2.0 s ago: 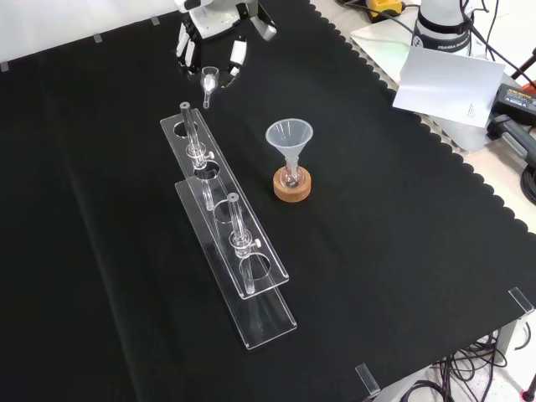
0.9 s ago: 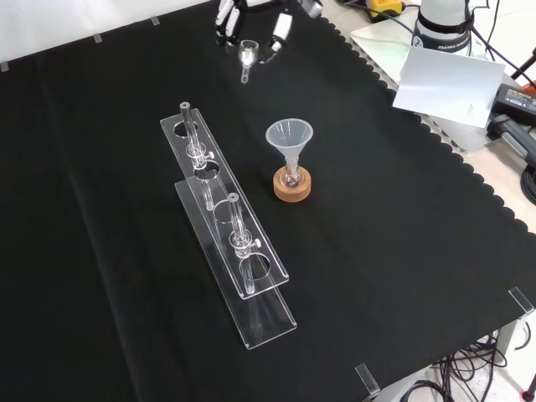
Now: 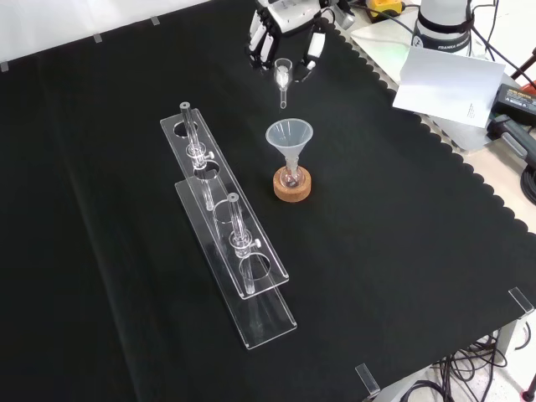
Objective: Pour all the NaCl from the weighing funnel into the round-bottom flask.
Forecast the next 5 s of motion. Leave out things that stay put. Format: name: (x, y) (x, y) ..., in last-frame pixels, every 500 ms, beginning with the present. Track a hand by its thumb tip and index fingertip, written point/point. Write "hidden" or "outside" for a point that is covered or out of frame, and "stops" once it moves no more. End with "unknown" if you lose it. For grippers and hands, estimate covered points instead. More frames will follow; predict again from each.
glass weighing funnel: (283, 79) (281, 90) (282, 94) (282, 96) stops
five-fingered robot hand: (296, 81)/(268, 73) (294, 89)/(265, 83) (294, 90)/(266, 87) (295, 91)/(266, 90) (295, 91)/(266, 90) (296, 92)/(267, 92) stops

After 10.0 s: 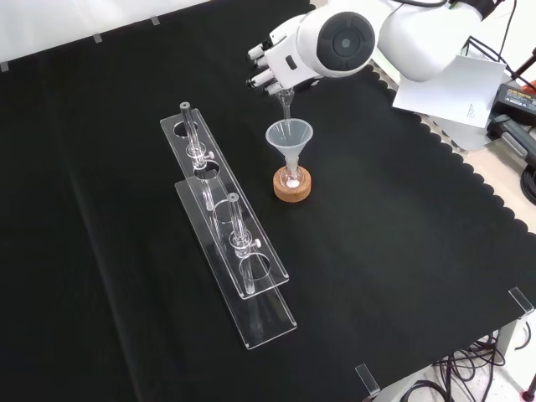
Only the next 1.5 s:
glass weighing funnel: (285, 96) (281, 92) (274, 78) (266, 63)
five-fingered robot hand: (296, 86)/(268, 95) (293, 82)/(265, 88) (287, 72)/(257, 72) (279, 63)/(250, 57)

